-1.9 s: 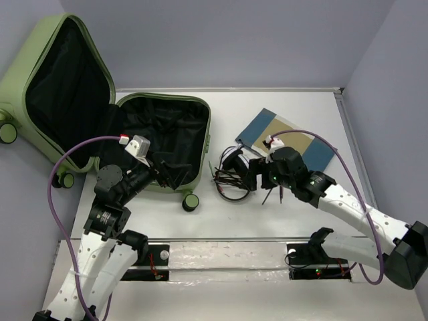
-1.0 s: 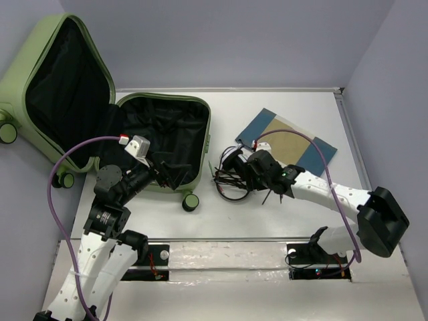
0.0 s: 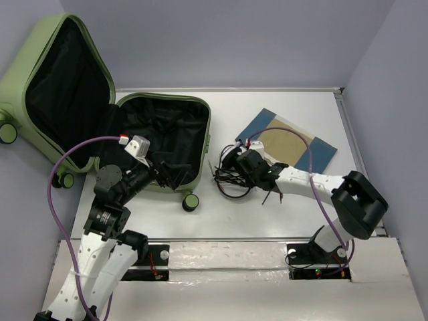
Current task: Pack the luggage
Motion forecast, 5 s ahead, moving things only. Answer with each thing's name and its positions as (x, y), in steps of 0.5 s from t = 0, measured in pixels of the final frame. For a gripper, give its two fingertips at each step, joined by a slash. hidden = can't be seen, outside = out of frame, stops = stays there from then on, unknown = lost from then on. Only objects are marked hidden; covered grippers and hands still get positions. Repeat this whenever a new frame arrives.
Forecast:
black and white wired headphones: (235, 170) (204, 163) (173, 156) (161, 153) (165, 154) stops
small amber jar: hidden hidden (268, 181) (268, 181) (268, 181) (265, 178) (248, 161) (162, 134) (136, 124) stops
robot's left gripper: (174, 152)/(191, 164) (164, 149)/(184, 156) (154, 149)/(176, 152) (153, 148)/(175, 152) (155, 149)/(177, 153) (169, 151)/(188, 160) (178, 159)/(194, 170) (171, 156)/(188, 167) (170, 157)/(188, 168) (172, 160)/(190, 171) (171, 160)/(189, 171)
robot's right gripper: (250, 176)/(255, 176) (227, 142)/(233, 141) (178, 143)/(193, 138) (227, 145)/(233, 144) (261, 176)/(278, 176) (261, 176)/(274, 176) (259, 172)/(267, 171) (178, 114)/(196, 111) (254, 158)/(265, 159) (280, 178)/(286, 180) (280, 180)/(283, 180)

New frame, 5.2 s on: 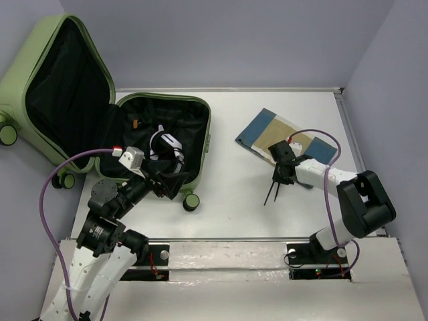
reddish makeup brush: (279, 183) (252, 165) (217, 144) (179, 131) (177, 134) stops
thin black pencil: (271, 189) (271, 189) (271, 189) (271, 189) (271, 189) (271, 189) (263, 175) (194, 132) (179, 127) stops
robot's left gripper: (171, 160)/(189, 171) (171, 160)/(189, 171) (171, 160)/(189, 171) (170, 159)/(188, 169) (170, 159)/(188, 169) (170, 159)/(189, 169) (171, 160)/(189, 170) (162, 158)/(183, 164) (176, 156)/(193, 159) (233, 137)/(249, 139) (246, 134)/(261, 138)
robot's right gripper: (281, 179)/(282, 179) (282, 175)/(282, 175) (213, 131)/(214, 131) (194, 123)/(203, 123) (270, 177)/(282, 179) (272, 182)/(276, 182) (266, 166)/(267, 166) (188, 109)/(197, 109) (250, 126)/(262, 130) (313, 135)/(327, 147) (314, 136)/(329, 147)

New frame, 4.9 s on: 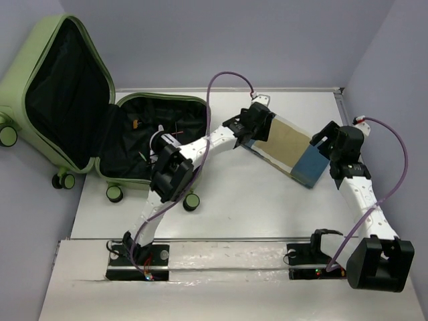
blue and tan striped cloth: (286, 147) (286, 147) (286, 147) (281, 146) (280, 146) (275, 146) (239, 144) (196, 139) (158, 137) stops
robot's left gripper: (248, 129)/(265, 133) (234, 133)/(250, 137) (243, 138)/(249, 140) (239, 140)/(240, 141) (239, 140)/(240, 141) (238, 142)/(239, 142) (245, 105)/(246, 105) (156, 86)/(157, 86) (108, 134)/(117, 128) (110, 124)/(129, 114) (61, 161)/(81, 141)
robot's right gripper: (316, 135)/(331, 147) (308, 138)/(323, 149) (308, 139)/(322, 150) (319, 150)/(333, 163) (312, 149)/(322, 159) (306, 153)/(306, 153) (303, 131)/(303, 131) (238, 89)/(239, 89) (184, 115)/(195, 117) (189, 112)/(206, 110) (213, 124)/(230, 118)

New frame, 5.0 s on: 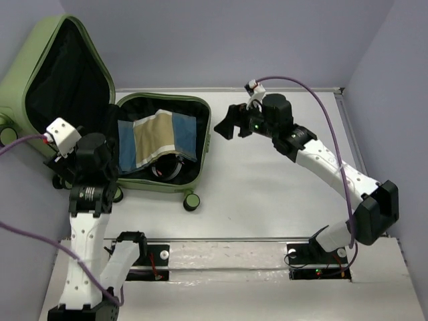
green hard-shell suitcase: (99, 114) (99, 113) (99, 113) (109, 114) (132, 119) (145, 128) (150, 132) (153, 133) (164, 137) (194, 145) (199, 147)
robot's left gripper: (60, 162)/(80, 142) (48, 148)/(56, 140) (45, 147)/(56, 136) (56, 139)/(57, 138) (113, 145)/(114, 144) (178, 154)/(202, 160) (114, 108)/(137, 98) (83, 122)/(101, 107) (104, 114)/(119, 100) (142, 128)/(160, 119) (123, 151)/(126, 149)
robot's right gripper: (214, 127)/(231, 122) (226, 160)/(241, 155) (215, 152)/(231, 151) (203, 142)/(206, 143) (199, 137)/(200, 137) (200, 137)/(201, 137) (208, 142)/(213, 143) (216, 145)/(224, 144) (227, 139)/(241, 141) (246, 129)/(255, 133) (260, 136)/(260, 136)

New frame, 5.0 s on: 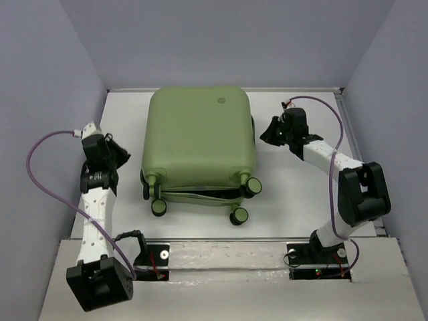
green hard-shell suitcase: (199, 147) (199, 147) (197, 141) (190, 137) (190, 137) (190, 137) (191, 138) (198, 138) (217, 133) (222, 135) (223, 134)
robot's left gripper: (123, 151)/(126, 149) (139, 171)/(140, 170) (168, 182)/(168, 182) (136, 128)/(142, 125) (145, 87)/(156, 81) (126, 84)/(142, 75) (139, 124)/(152, 117) (133, 149)/(148, 141) (163, 183)/(178, 177) (168, 171)/(183, 166) (172, 159)/(188, 156)
robot's right gripper: (260, 136)/(260, 136) (255, 141)/(255, 141) (230, 103)/(234, 104) (237, 81)/(243, 82) (238, 150)/(238, 150) (244, 171)/(244, 171) (239, 161)/(240, 161) (250, 131)/(251, 131) (237, 83)/(248, 84) (239, 102)/(243, 101) (234, 192)/(240, 188)

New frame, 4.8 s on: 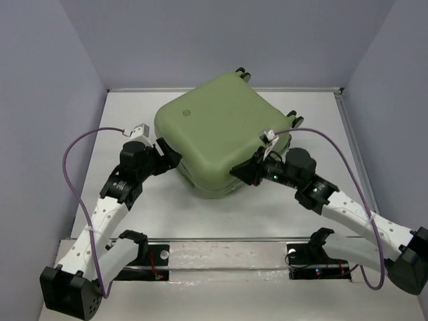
green hard-shell suitcase: (223, 134) (223, 134) (225, 132) (229, 130) (231, 128) (234, 126) (234, 126) (235, 126) (219, 127) (203, 130) (201, 130)
robot's left gripper: (165, 161)/(181, 155) (184, 170)/(201, 172) (193, 172)/(210, 174) (200, 171)/(217, 172) (200, 167)/(219, 166) (177, 92)/(200, 86) (159, 87)/(177, 78) (173, 98)/(190, 90) (157, 114)/(173, 102) (146, 136)/(165, 126) (146, 152)/(168, 150)
robot's right gripper: (231, 167)/(233, 165) (231, 190)/(238, 185) (230, 185)/(233, 183) (222, 194)/(222, 193) (205, 191)/(205, 190) (223, 200)/(225, 199) (283, 159)/(283, 159) (280, 150)/(281, 150) (272, 132)/(272, 133) (249, 114)/(263, 118) (262, 154)/(265, 154)

